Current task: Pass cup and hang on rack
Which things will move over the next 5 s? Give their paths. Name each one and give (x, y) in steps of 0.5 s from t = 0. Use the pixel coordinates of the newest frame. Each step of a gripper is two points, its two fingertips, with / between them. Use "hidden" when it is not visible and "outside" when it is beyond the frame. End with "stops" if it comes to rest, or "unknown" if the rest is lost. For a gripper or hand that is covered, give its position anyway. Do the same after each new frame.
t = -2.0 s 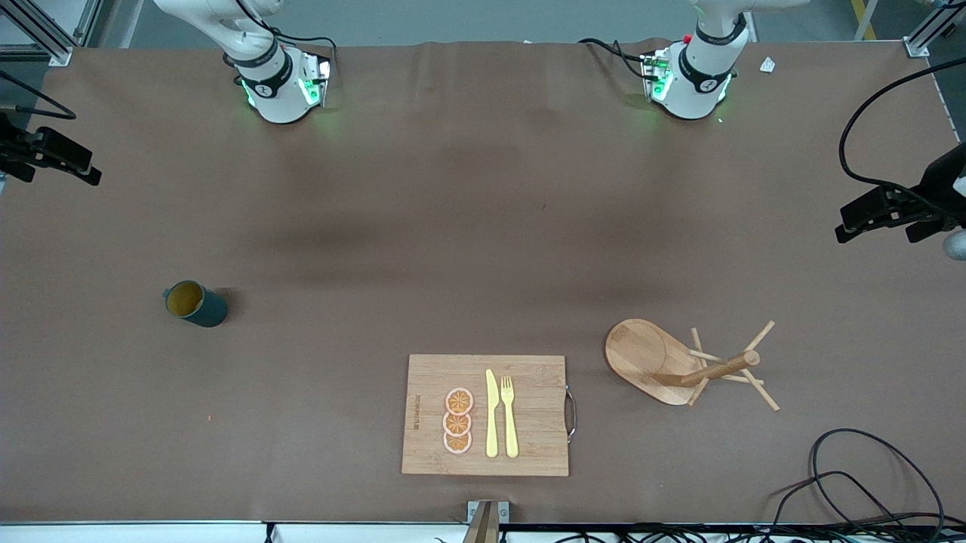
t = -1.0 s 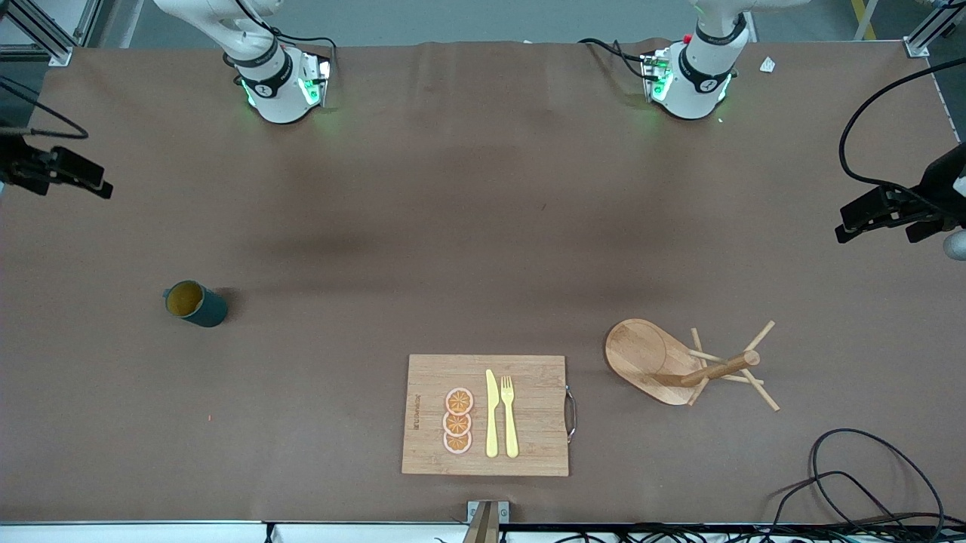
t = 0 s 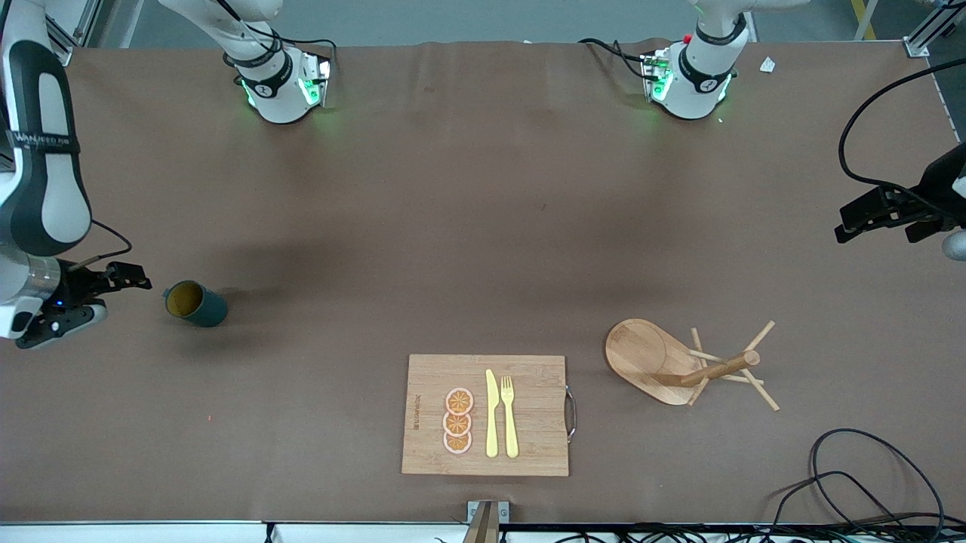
dark teal cup: (196, 303) (196, 303) (196, 303) (211, 299) (271, 288) (350, 276) (430, 264) (465, 263) (484, 265) (492, 265) (492, 265)
robot's left gripper: (840, 237)/(906, 237) (840, 237)/(906, 237) (843, 238)/(909, 237) (843, 238)/(909, 237) (843, 238)/(909, 237) (842, 238)/(908, 237) (844, 238)/(910, 237) (839, 238)/(905, 237) (820, 234)/(885, 235) (741, 228)/(800, 217) (627, 218)/(680, 193)
robot's right gripper: (104, 303)/(146, 284) (140, 317)/(177, 296) (164, 321)/(187, 306) (184, 310)/(186, 309) (251, 294)/(253, 293) (362, 267)/(364, 267) (425, 260)/(426, 259) (462, 265)/(464, 264) (475, 267)/(478, 266) (460, 271)/(492, 264) (404, 264)/(449, 257)

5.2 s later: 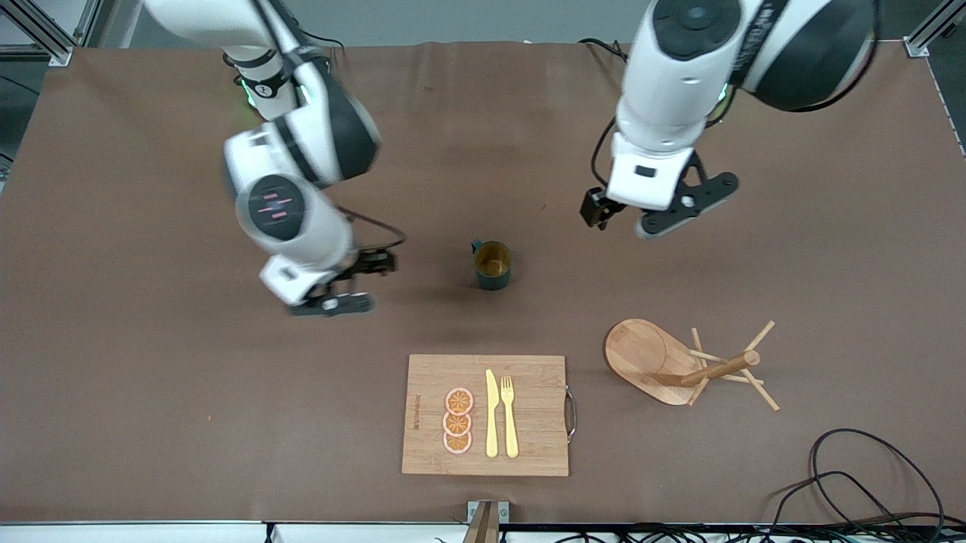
dark teal cup: (492, 265) (492, 265) (492, 265) (492, 265) (492, 265) (493, 266) (494, 269) (496, 272) (515, 283) (542, 299) (589, 325)
robot's left gripper: (602, 223)/(653, 197) (510, 226)/(553, 197) (462, 236)/(500, 212) (461, 257)/(493, 235) (460, 263)/(491, 242) (473, 261)/(486, 252) (472, 260)/(479, 255) (474, 263)/(481, 257) (477, 256)/(485, 249) (518, 278)/(525, 270) (581, 308)/(585, 298)
robot's right gripper: (336, 273)/(385, 269) (178, 289)/(228, 285) (119, 274)/(170, 277) (63, 261)/(120, 267) (58, 260)/(115, 264) (62, 254)/(119, 258) (58, 240)/(115, 247) (47, 201)/(105, 208) (37, 192)/(96, 198) (23, 168)/(83, 175) (29, 159)/(89, 166)

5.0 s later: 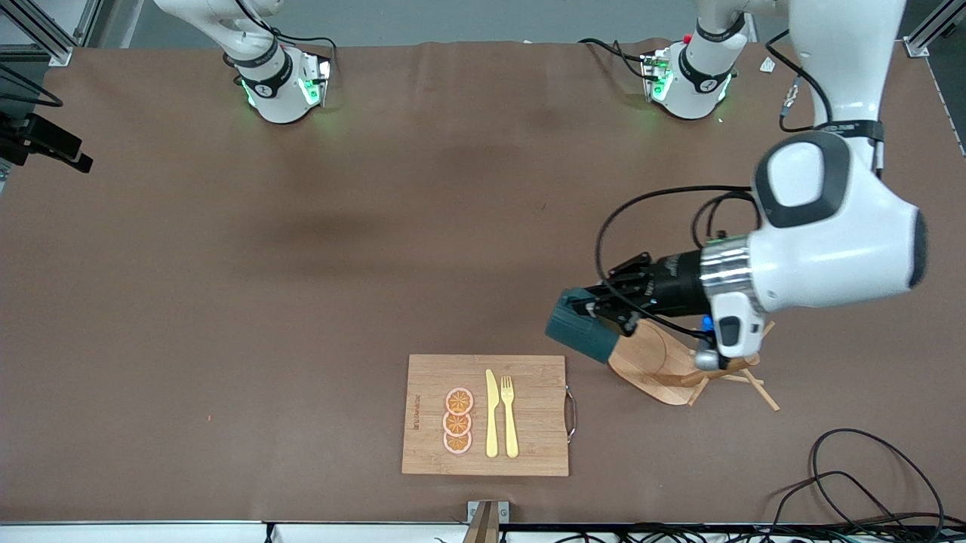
dark teal cup: (584, 324) (631, 327) (657, 326) (676, 330) (689, 339) (697, 346) (696, 351) (691, 356) stops
robot's left gripper: (574, 307)/(579, 297) (634, 309)/(637, 300) (662, 307)/(664, 299) (683, 312)/(685, 305) (697, 321)/(699, 314) (711, 329)/(711, 322) (712, 336)/(711, 319) (728, 344)/(725, 308) (756, 309)/(767, 277) (781, 262)/(825, 252) (815, 247)/(877, 250)

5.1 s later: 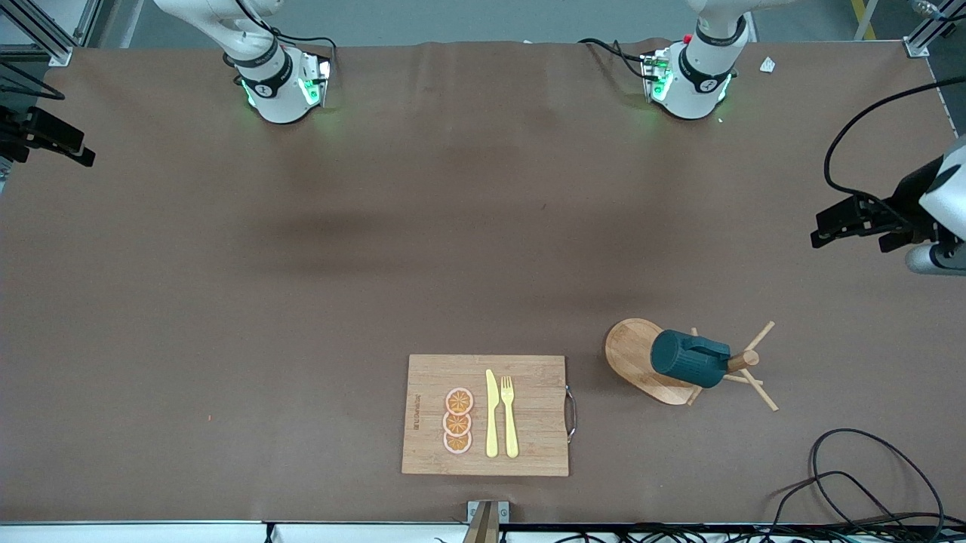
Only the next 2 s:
robot's left gripper: (815, 241)/(879, 245) (812, 205)/(878, 209) (789, 205)/(858, 212) (799, 208)/(869, 214) (802, 209)/(873, 215)

